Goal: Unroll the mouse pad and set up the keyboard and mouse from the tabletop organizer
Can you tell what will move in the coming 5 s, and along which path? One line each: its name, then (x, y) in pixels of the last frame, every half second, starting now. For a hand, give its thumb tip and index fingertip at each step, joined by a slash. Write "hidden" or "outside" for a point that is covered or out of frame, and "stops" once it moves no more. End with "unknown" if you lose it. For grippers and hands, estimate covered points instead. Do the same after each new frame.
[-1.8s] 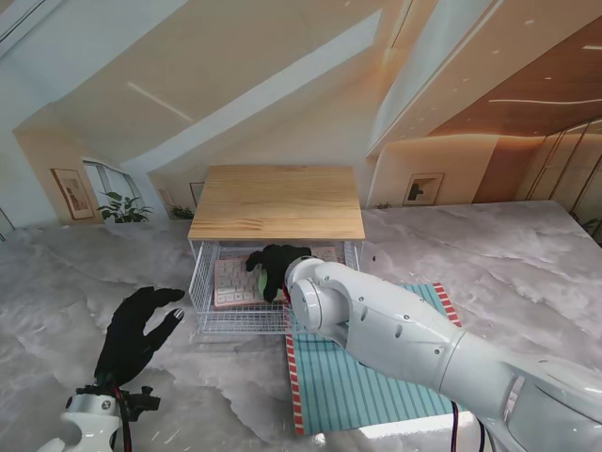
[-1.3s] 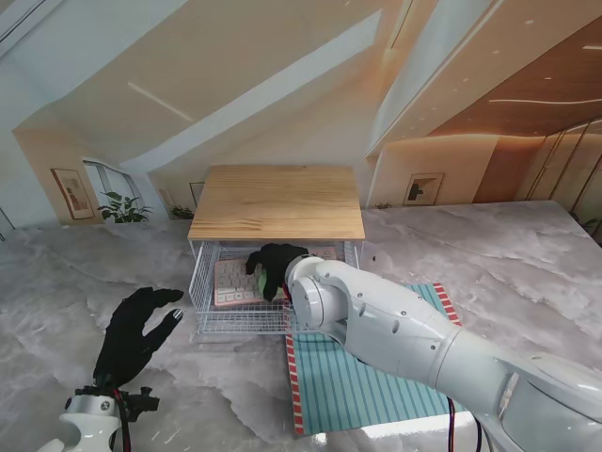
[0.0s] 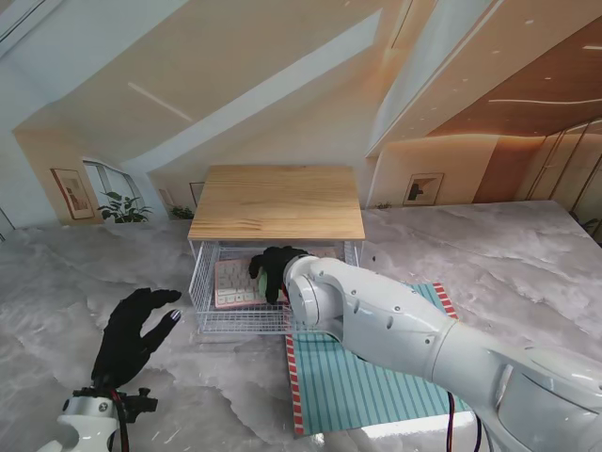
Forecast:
black and green mouse: (277, 279) (270, 282) (266, 285) (265, 285) (265, 286) (264, 285) (264, 284) (261, 281) (260, 271) (268, 264) (314, 270)
right hand: (272, 302)/(253, 277) (272, 303)/(250, 279) (272, 303)/(249, 280) (272, 302)/(250, 280) (271, 302)/(252, 279) (270, 301)/(254, 276) (271, 301)/(256, 274) (267, 300)/(254, 270) (264, 290)/(252, 259) (269, 283)/(260, 250) (312, 288)/(307, 254)

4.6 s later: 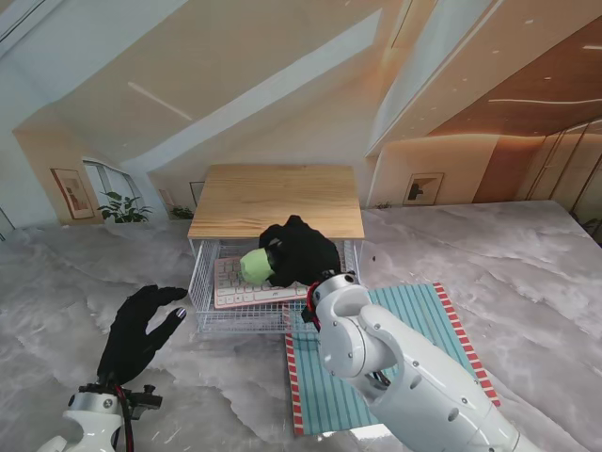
black and green mouse: (270, 264) (325, 272) (381, 280) (425, 298) (431, 331) (428, 342) (430, 342) (435, 342) stops
left hand: (183, 311)/(187, 292) (183, 310)/(187, 292) (183, 310)/(187, 291) (183, 310)/(187, 291) (185, 310)/(189, 291) (187, 310)/(191, 291) (187, 310)/(191, 291) (186, 310)/(191, 291) (185, 308)/(189, 288) (194, 308)/(196, 283) (199, 305)/(200, 280)
right hand: (271, 282)/(262, 249) (323, 290)/(318, 255) (375, 297)/(374, 261) (418, 314)/(420, 280) (423, 345)/(426, 312) (421, 354)/(426, 323) (422, 354)/(433, 322) (424, 351)/(436, 319) (420, 335)/(434, 301) (391, 300)/(407, 258) (310, 273)/(315, 232)

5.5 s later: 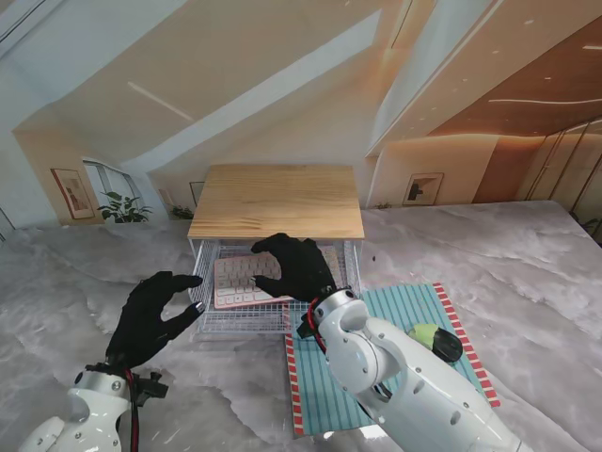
left hand: (202, 306)/(202, 280) (205, 306)/(195, 277) (212, 297)/(193, 264) (210, 292)/(189, 262) (204, 291)/(186, 267) (200, 292)/(185, 271) (199, 290)/(186, 272) stops
right hand: (254, 280)/(252, 249) (245, 273)/(245, 247) (253, 277)/(252, 251) (248, 277)/(248, 254) (243, 276)/(245, 256) (241, 274)/(245, 257) (244, 276)/(246, 254) (248, 276)/(251, 253) (253, 277)/(255, 253) stops

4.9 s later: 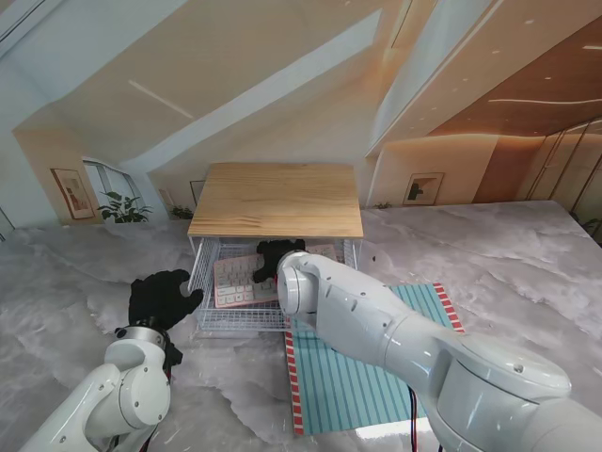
pink keyboard: (277, 276) (277, 282) (277, 286) (279, 300) (279, 299) (279, 299) (278, 301) (278, 296) (279, 291) (279, 288) (275, 282)
right hand: (254, 279)/(259, 252) (257, 283)/(263, 256) (257, 284)/(265, 260) (259, 285)/(268, 266) (257, 282)/(268, 266) (257, 291)/(262, 267) (265, 299)/(260, 269) (269, 300)/(257, 267) (270, 296)/(257, 264) (267, 293)/(256, 259) (263, 285)/(252, 250)

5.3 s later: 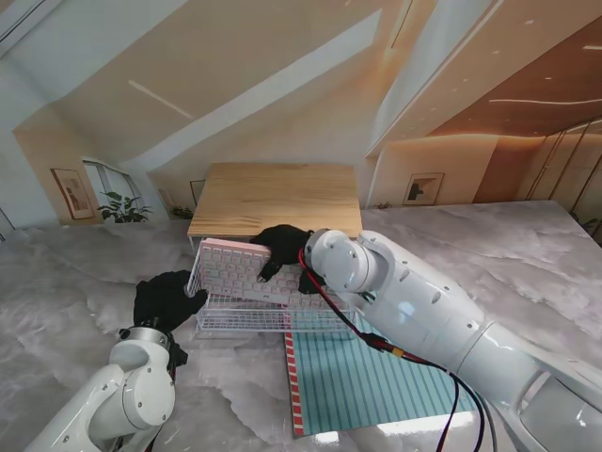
pink keyboard: (273, 276) (272, 269) (271, 262) (269, 254) (263, 243) (260, 232) (259, 222) (243, 231) (218, 249) (193, 266) (185, 296)
left hand: (206, 292)/(193, 276) (205, 290)/(192, 271) (203, 288)/(189, 266) (197, 285)/(182, 263) (189, 286)/(173, 263) (184, 289)/(168, 264) (180, 291)/(165, 266) (176, 292)/(160, 267) (164, 294)/(146, 269) (151, 296)/(132, 270) (129, 300)/(108, 275)
right hand: (261, 279)/(250, 244) (260, 272)/(252, 235) (260, 266)/(254, 226) (259, 257)/(256, 217) (256, 248)/(259, 206) (254, 237)/(264, 193) (252, 225)/(269, 180) (241, 236)/(256, 187) (222, 256)/(235, 205) (202, 277)/(214, 223) (196, 305)/(197, 250)

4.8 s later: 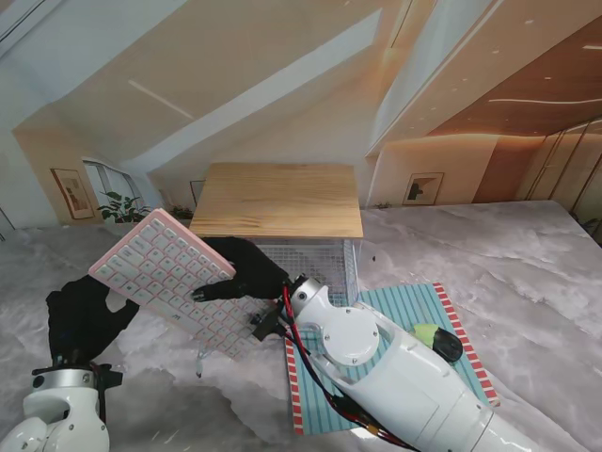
pink keyboard: (183, 285) (187, 313) (192, 339) (192, 361) (194, 373) (198, 369) (202, 381) (204, 379) (197, 378) (195, 382) (194, 385)
left hand: (135, 300)/(114, 276) (118, 300)/(97, 274) (107, 298)/(86, 272) (98, 296)/(78, 270) (100, 297)/(79, 271) (101, 298)/(80, 272) (103, 298)/(82, 271) stops
right hand: (194, 295)/(199, 240) (199, 322)/(194, 267) (202, 346)/(186, 295) (199, 363)/(176, 316) (195, 373)/(170, 329) (192, 371)/(175, 329) (195, 382)/(176, 343) (193, 380)/(177, 343) (183, 379)/(171, 338) (182, 383)/(168, 343) (181, 384)/(167, 347)

